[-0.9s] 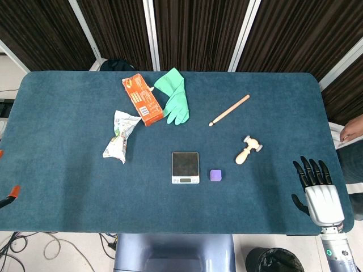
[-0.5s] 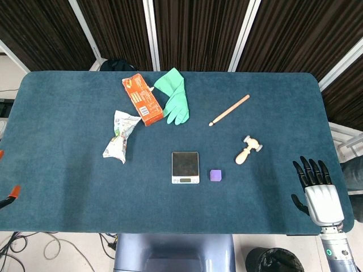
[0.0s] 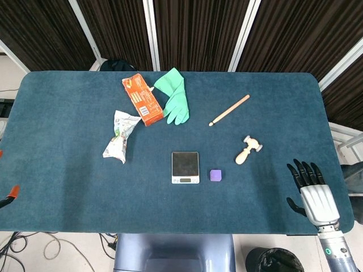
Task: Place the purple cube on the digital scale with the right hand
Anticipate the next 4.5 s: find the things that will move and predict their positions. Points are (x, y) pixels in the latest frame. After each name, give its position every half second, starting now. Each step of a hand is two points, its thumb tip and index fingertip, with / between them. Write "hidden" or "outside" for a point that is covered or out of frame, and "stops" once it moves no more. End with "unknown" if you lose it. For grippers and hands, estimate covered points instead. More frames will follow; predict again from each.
purple cube: (216, 176) (216, 176) (216, 176) (216, 176) (214, 175) (207, 172) (193, 167) (187, 167) stops
right robot hand: (288, 198)/(288, 164) (260, 192)/(255, 158) (237, 189)/(232, 164) (223, 186)/(219, 168) (217, 183)/(214, 169) (209, 178)/(207, 165) (196, 173)/(193, 160) (193, 175)/(185, 151) (229, 177)/(222, 142) (260, 176)/(260, 142)

